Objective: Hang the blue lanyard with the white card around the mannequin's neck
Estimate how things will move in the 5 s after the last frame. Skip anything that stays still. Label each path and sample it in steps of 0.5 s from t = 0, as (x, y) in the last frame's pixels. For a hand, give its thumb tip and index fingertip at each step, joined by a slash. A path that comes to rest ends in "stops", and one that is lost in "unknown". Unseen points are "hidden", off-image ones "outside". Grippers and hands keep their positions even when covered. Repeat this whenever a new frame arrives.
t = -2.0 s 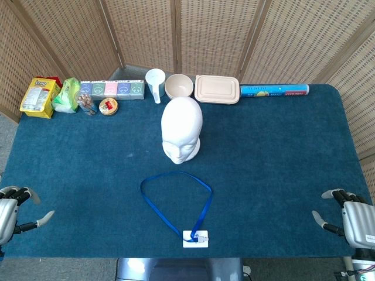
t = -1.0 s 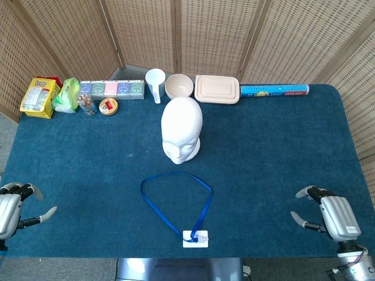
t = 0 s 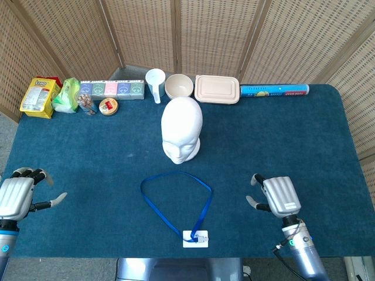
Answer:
left hand: (67, 193)/(52, 184) (71, 188)/(56, 179) (72, 186)/(58, 177) stops
right hand: (246, 197)/(252, 184) (230, 198)/(236, 186) (218, 199)/(224, 188) (211, 197)/(216, 187) (204, 195)/(210, 186) (204, 193)/(210, 184) (206, 190)/(212, 183) (209, 187)/(214, 184) (207, 187)/(210, 184) stops

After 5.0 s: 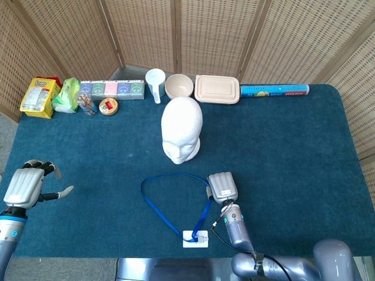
left hand: (73, 187)/(60, 178) (81, 186)/(67, 176) (94, 186)/(81, 176) (121, 183)/(111, 173) (136, 182)/(128, 175) (143, 182)/(138, 178) (146, 184)/(142, 179) (148, 183)/(144, 179) stops

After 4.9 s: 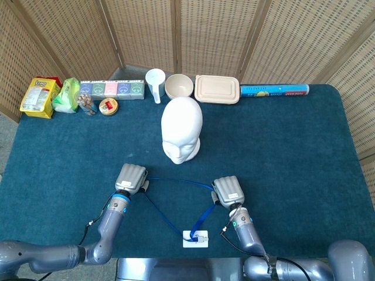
blue lanyard with white card: (182, 212) (182, 212) (182, 212) (182, 212) (182, 212) (183, 212) (183, 212) (183, 209) (181, 200) (179, 176) (177, 150)
left hand: (148, 181)/(145, 179) (149, 183)/(144, 179) (147, 185)/(142, 179) (147, 182)/(144, 177) (147, 181)/(144, 179) (146, 181)/(143, 180) (146, 179)/(142, 178) (145, 175)/(141, 174) (141, 166)/(137, 164) (132, 147)/(128, 146) (125, 127)/(120, 125)
right hand: (213, 192)/(214, 190) (213, 192)/(214, 190) (213, 192)/(214, 190) (213, 192)/(215, 190) (214, 192)/(215, 190) (215, 191)/(216, 189) (215, 191)/(217, 189) (215, 190)/(217, 187) (215, 180)/(218, 179) (219, 160)/(222, 159) (221, 137)/(224, 137)

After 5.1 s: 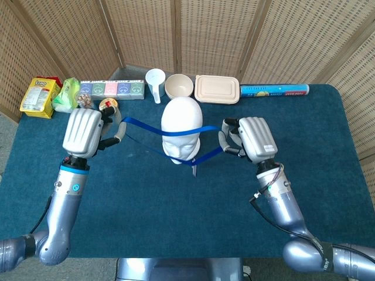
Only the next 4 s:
blue lanyard with white card: (176, 144) (175, 137) (175, 131) (177, 127) (178, 129) (181, 135) (186, 151) (187, 154) (187, 154)
left hand: (124, 122)/(120, 121) (124, 108)/(120, 107) (128, 98)/(123, 97) (132, 93)/(128, 93) (135, 95)/(130, 95) (139, 108)/(135, 97) (137, 114)/(132, 94) (115, 132)/(107, 109) (79, 157)/(72, 134)
right hand: (220, 132)/(224, 132) (214, 117)/(218, 116) (212, 107)/(215, 107) (214, 97)/(219, 96) (213, 98)/(216, 98) (212, 102)/(216, 100) (211, 104)/(217, 99) (223, 109)/(227, 104) (255, 135)/(259, 130)

